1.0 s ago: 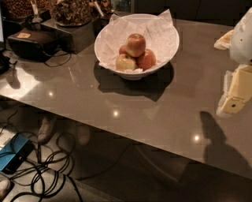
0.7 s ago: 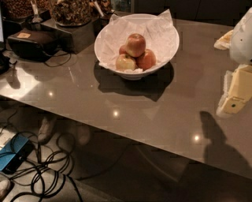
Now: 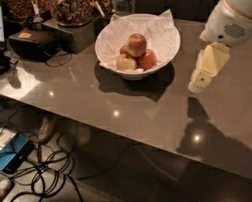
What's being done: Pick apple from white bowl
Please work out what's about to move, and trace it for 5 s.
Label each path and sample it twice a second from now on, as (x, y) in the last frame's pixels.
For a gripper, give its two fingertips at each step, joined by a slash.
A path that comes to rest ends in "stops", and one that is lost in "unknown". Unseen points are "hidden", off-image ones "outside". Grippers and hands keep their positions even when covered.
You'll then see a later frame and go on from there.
robot gripper with yellow fingers: (194, 91)/(194, 81) (178, 77)/(178, 68) (171, 73)/(172, 64) (158, 65)/(161, 57) (145, 58)/(149, 49) (136, 51)/(140, 44) (133, 48)/(138, 40) (131, 46)/(136, 38) (130, 47)/(135, 38) (129, 48)/(134, 39) (128, 49)/(133, 40)

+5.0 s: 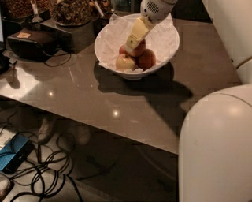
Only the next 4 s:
red apple: (135, 45) (135, 45) (135, 45) (135, 45) (135, 45) (135, 45) (134, 45) (132, 42) (131, 32)
robot gripper with yellow fingers: (128, 49)/(133, 40) (127, 51)/(133, 41) (127, 53)/(133, 42) (126, 54)/(132, 43) (126, 56)/(132, 45) (125, 57)/(131, 46) (126, 55)/(131, 46) (126, 51)/(130, 43) (124, 42)/(129, 34)

